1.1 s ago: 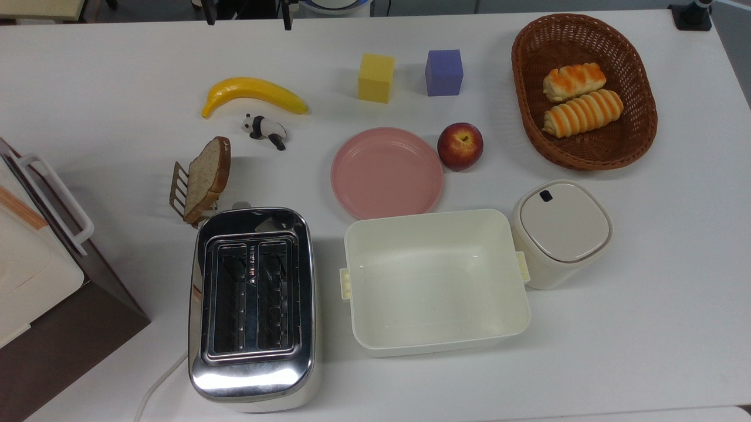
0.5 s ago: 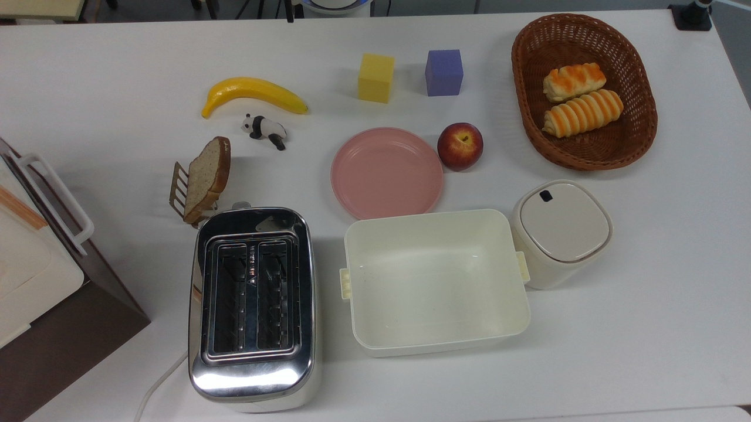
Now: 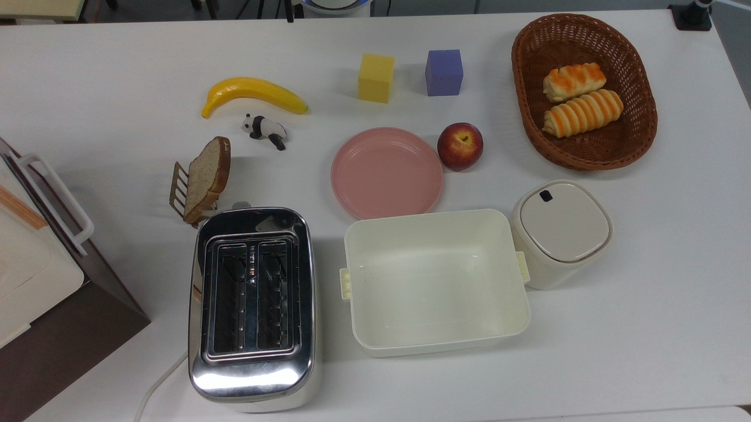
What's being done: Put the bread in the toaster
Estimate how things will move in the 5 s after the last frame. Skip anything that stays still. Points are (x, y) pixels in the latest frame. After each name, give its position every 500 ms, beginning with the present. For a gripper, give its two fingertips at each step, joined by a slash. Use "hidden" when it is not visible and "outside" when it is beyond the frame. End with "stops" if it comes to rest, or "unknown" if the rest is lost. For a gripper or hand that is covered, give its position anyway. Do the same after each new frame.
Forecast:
slice of bread: (208, 181) (208, 181) (208, 181) (208, 181) (208, 181) (207, 181) (201, 182) (195, 179) (175, 160) (179, 150) (213, 161)
gripper: (219, 17)/(288, 21) (215, 18)/(284, 22) (203, 72)/(267, 78) (184, 108)/(243, 116) (176, 140)/(232, 147) (179, 159)/(231, 165) (200, 165)/(213, 166) (201, 165)/(209, 166) (178, 140)/(186, 141) (159, 88)/(170, 90) (214, 116)/(225, 117)

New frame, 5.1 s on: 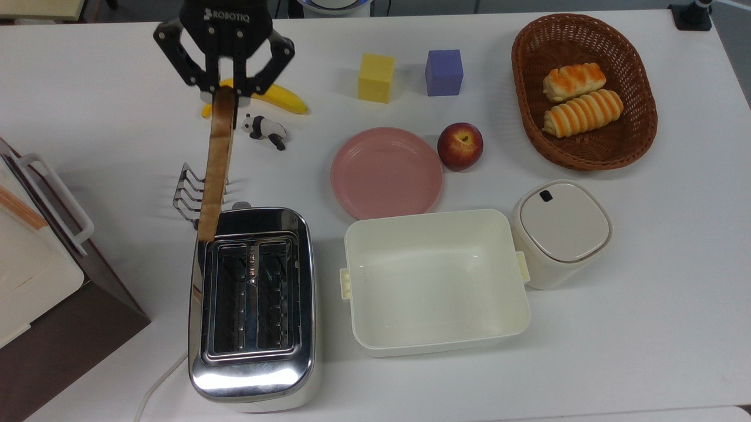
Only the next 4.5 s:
slice of bread: (218, 163) (263, 198) (291, 220) (293, 229) (281, 229) (277, 231) (272, 238) (278, 260) (282, 279) (282, 294)
gripper: (217, 122)/(228, 123) (253, 167)/(264, 168) (293, 184)/(303, 184) (292, 196)/(302, 196) (275, 194)/(286, 194) (275, 195)/(285, 196) (273, 208)/(282, 209) (258, 210)/(276, 210) (229, 203)/(300, 205) (217, 139)/(288, 146)

